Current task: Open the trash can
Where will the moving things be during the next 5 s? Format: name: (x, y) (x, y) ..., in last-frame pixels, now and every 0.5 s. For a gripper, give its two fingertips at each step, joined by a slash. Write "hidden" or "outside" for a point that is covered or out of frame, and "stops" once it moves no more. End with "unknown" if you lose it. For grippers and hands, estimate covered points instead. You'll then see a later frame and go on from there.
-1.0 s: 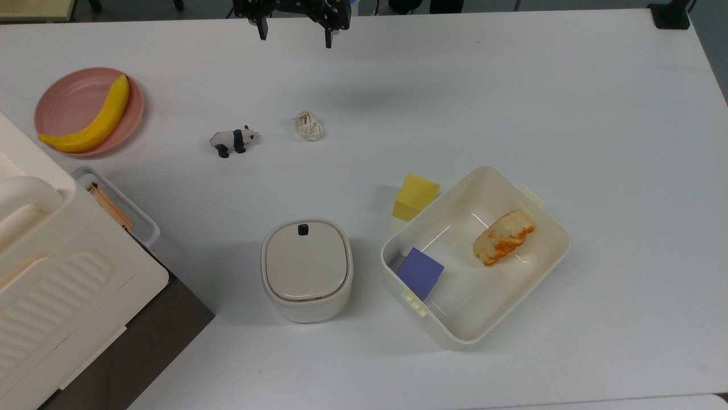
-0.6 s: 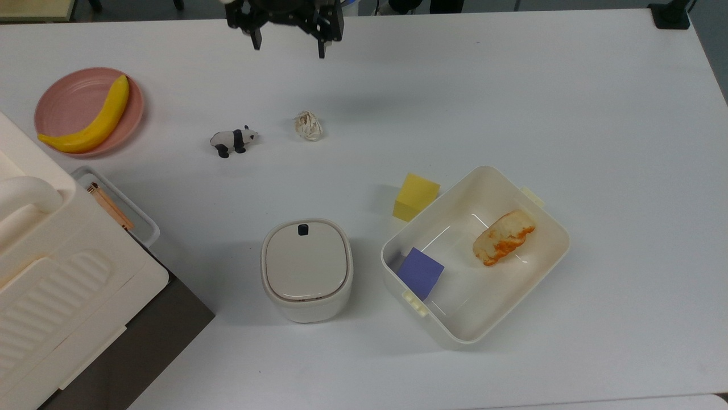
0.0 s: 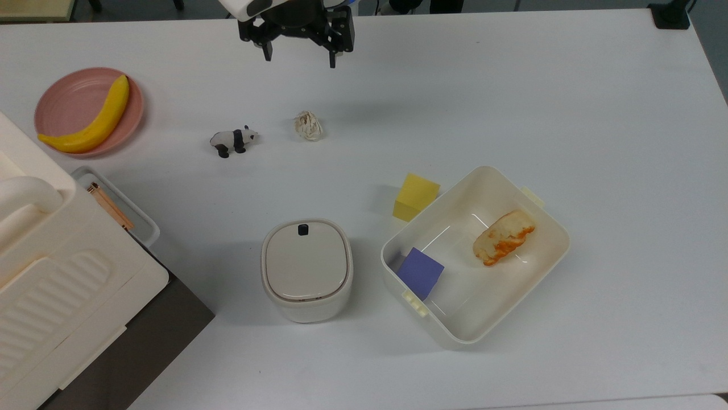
gripper: (272, 57)/(331, 63) (277, 62)/(334, 67) (270, 81)/(325, 83) (273, 94)/(326, 95) (273, 107)/(324, 107) (291, 151)/(315, 152) (336, 231)/(337, 231) (340, 249)/(341, 249) (314, 252)/(314, 252) (317, 249)/(319, 249) (296, 146)/(329, 148)

